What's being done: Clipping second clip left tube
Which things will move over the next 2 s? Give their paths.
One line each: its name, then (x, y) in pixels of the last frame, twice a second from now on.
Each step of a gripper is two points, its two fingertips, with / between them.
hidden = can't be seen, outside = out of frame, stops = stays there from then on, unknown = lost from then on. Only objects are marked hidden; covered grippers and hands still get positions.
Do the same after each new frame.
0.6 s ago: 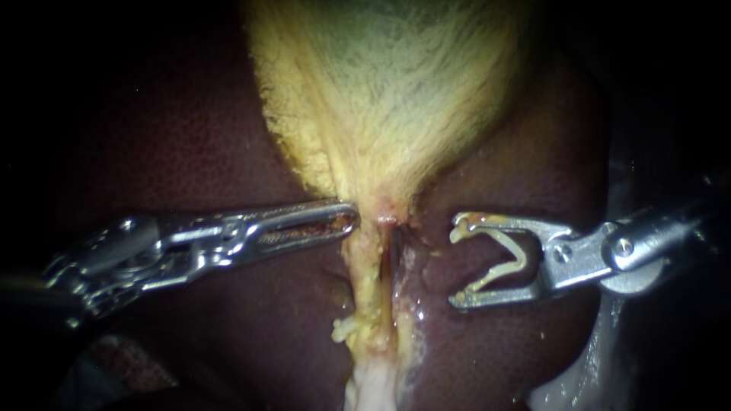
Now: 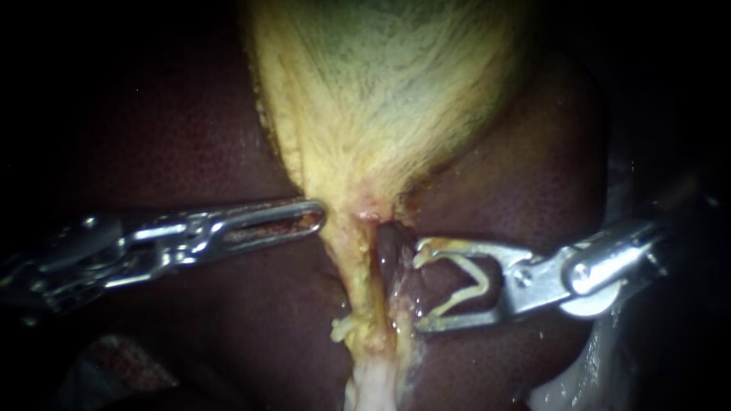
white surgical clip: (452, 283) (384, 302) (376, 300) (353, 320) (334, 326)
left gripper: (327, 211)/(324, 220) (300, 216)/(298, 225) (294, 220)/(291, 229) (302, 221)/(299, 230) (310, 221)/(308, 232)
right gripper: (418, 245)/(416, 325) (354, 266)/(349, 341) (349, 266)/(344, 334) (325, 298)/(328, 357) (304, 304)/(308, 362)

